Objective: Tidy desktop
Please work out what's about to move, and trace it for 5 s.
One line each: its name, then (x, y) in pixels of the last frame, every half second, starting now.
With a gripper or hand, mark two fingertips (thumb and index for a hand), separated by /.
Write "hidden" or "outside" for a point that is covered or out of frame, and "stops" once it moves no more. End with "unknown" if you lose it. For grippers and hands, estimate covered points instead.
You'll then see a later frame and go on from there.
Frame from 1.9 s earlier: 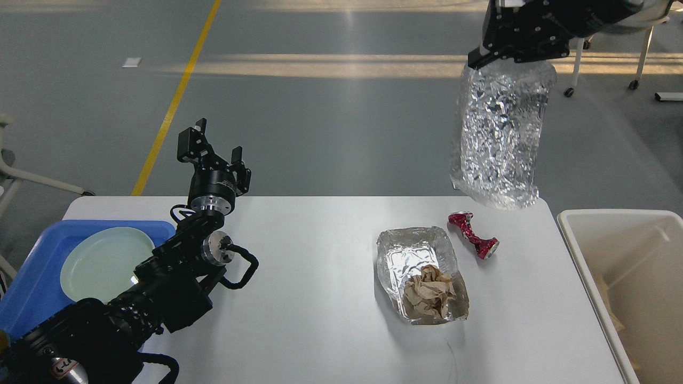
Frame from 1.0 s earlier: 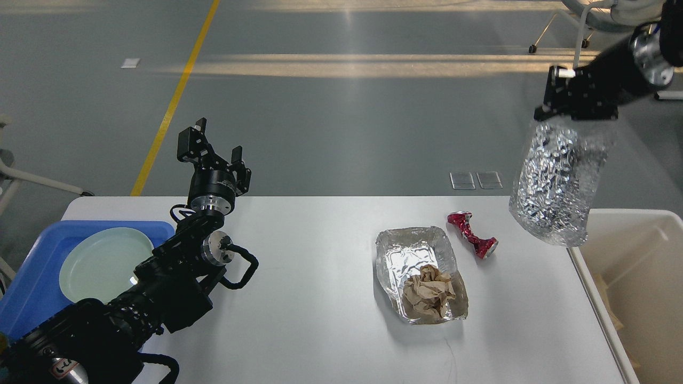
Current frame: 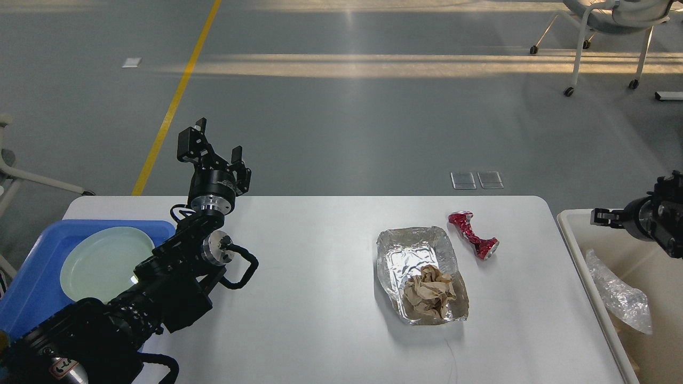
robot's right gripper: (596, 220)/(644, 226) (548, 206)/(594, 214) (475, 90)/(523, 111) outside (474, 137)/(514, 162) (456, 216)/(485, 247) (482, 225)/(509, 256) (481, 237)/(503, 262) (486, 242)/(500, 259) (491, 245)/(495, 250) (484, 235)/(502, 255)

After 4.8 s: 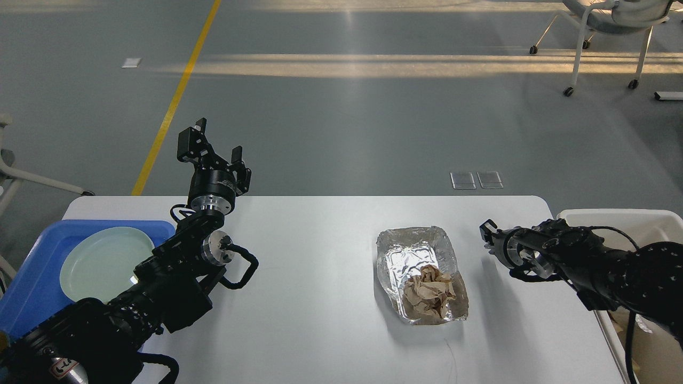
robot's right gripper: (489, 245)/(494, 250) (500, 232)/(520, 252) (522, 212)/(546, 226) (519, 218)/(543, 232) (512, 225)/(531, 235) (516, 227)/(530, 234) (517, 231)/(526, 235) (516, 234)/(522, 237) (516, 229)/(527, 233) (526, 206)/(551, 216) (513, 216)/(538, 226)

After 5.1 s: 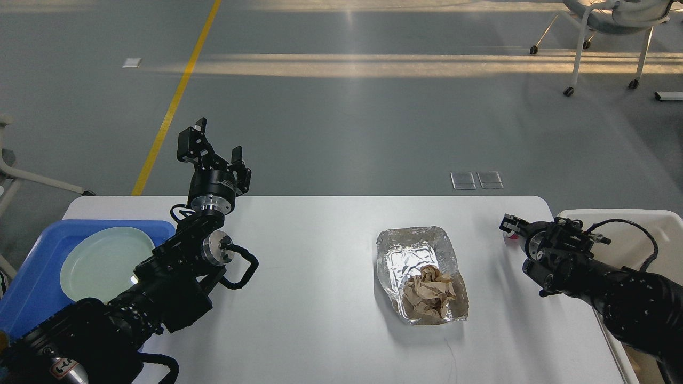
hand on the right: outside outside outside outside (20, 121)/(32, 132) (30, 123)/(44, 133) (25, 146)/(43, 158) (24, 152)/(43, 166) (21, 147)/(40, 160) (7, 133)/(13, 142) (12, 137)/(12, 146)
robot's right gripper: (514, 218)/(538, 227) (512, 226)/(534, 234) (516, 233)/(519, 234) (516, 236)/(516, 236) (517, 236)/(531, 240) (510, 222)/(550, 238) (522, 177)/(564, 200) outside/(597, 39) (515, 37)/(552, 78) (437, 219)/(478, 239) (438, 239)/(476, 250)

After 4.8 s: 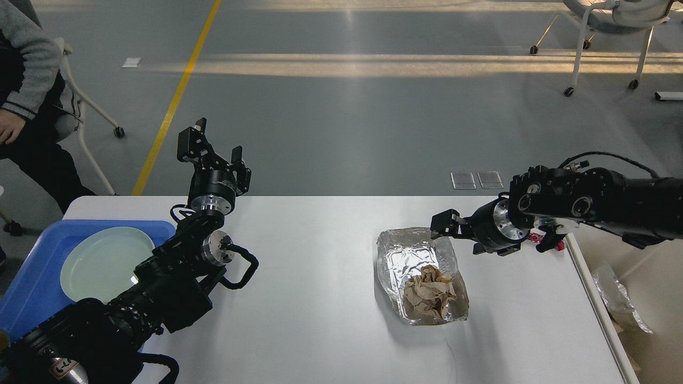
aluminum foil tray: (420, 275) (421, 275) (421, 274) (423, 272) (431, 268) (475, 246) (500, 201) (540, 174) (577, 189) (616, 209) (634, 253)
crumpled brown paper: (429, 292) (429, 292) (429, 292) (430, 289) (433, 282) (471, 247) (495, 201) (536, 175) (567, 194) (599, 220) (622, 268)
crushed red soda can: (534, 233) hidden hidden hidden (534, 233) (532, 242) (525, 275) stops
hand on the left: outside outside (67, 154)/(60, 160) (112, 139)/(102, 144) outside (246, 161)/(240, 168) (277, 172)/(271, 180) (278, 180)/(272, 186) (263, 168)/(256, 173) (245, 153)/(238, 159) (195, 136)/(188, 147)
hand on the right: (0, 132)/(0, 142) (31, 144)/(31, 152) (63, 155)/(63, 163) (157, 152)/(161, 163) (362, 171)/(369, 174) (493, 206)/(519, 198) outside (274, 186)/(274, 194) (263, 184)/(260, 193) (247, 181)/(246, 192) (198, 148)/(199, 160)
robot's right gripper: (433, 237)/(472, 250) (439, 248)/(474, 258) (456, 269)/(456, 269) (454, 265)/(454, 265) (464, 258)/(464, 258) (505, 240)/(505, 240) (522, 189)/(522, 189) (575, 169)/(575, 169) (616, 182)/(616, 182) (666, 210)/(666, 210) outside

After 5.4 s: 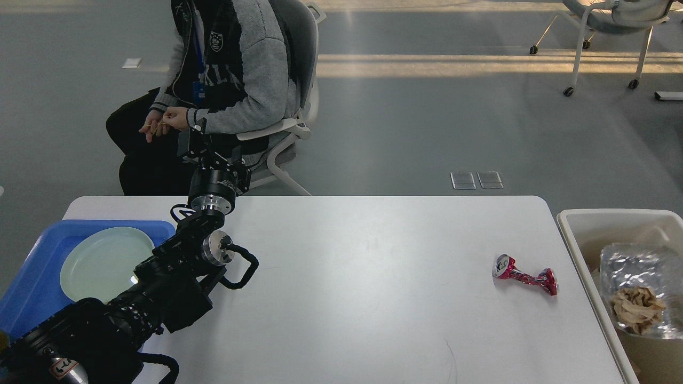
crinkled aluminum foil sheet: (618, 303) (619, 319) stops
aluminum foil tray: (644, 290) (628, 309) (632, 312) stops
crumpled brown paper: (637, 308) (644, 335) stops
hand on the left: (155, 128)/(147, 141) (103, 128)/(92, 138) (49, 129)/(37, 137) outside outside outside outside outside outside outside outside
hand on the right: (160, 121)/(158, 131) (110, 124)/(105, 132) (53, 127)/(49, 133) outside outside outside outside outside outside outside outside
robot's right gripper: outside (628, 187)/(670, 213) (516, 152)/(553, 181) (471, 111)/(518, 138) (468, 68)/(526, 86) (459, 86)/(519, 106) (481, 170)/(526, 194) (511, 225)/(544, 256) (538, 258)/(572, 289) (548, 270)/(577, 289) (536, 277)/(559, 294)

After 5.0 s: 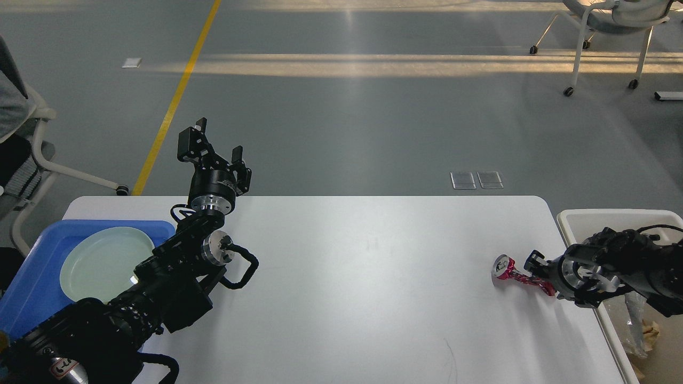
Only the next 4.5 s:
crushed red soda can: (525, 275) (524, 280) (522, 275) (522, 274) (524, 276) (526, 276) (519, 235) (517, 120) (530, 0) (552, 119)
robot's right gripper: (537, 276)/(561, 292) (536, 281)/(557, 295) (532, 273)/(561, 293) (542, 254)/(574, 275) (537, 267)/(560, 280) (550, 279)/(550, 279) (544, 257)/(544, 257) (529, 148)/(529, 148) outside (568, 138)/(568, 138)

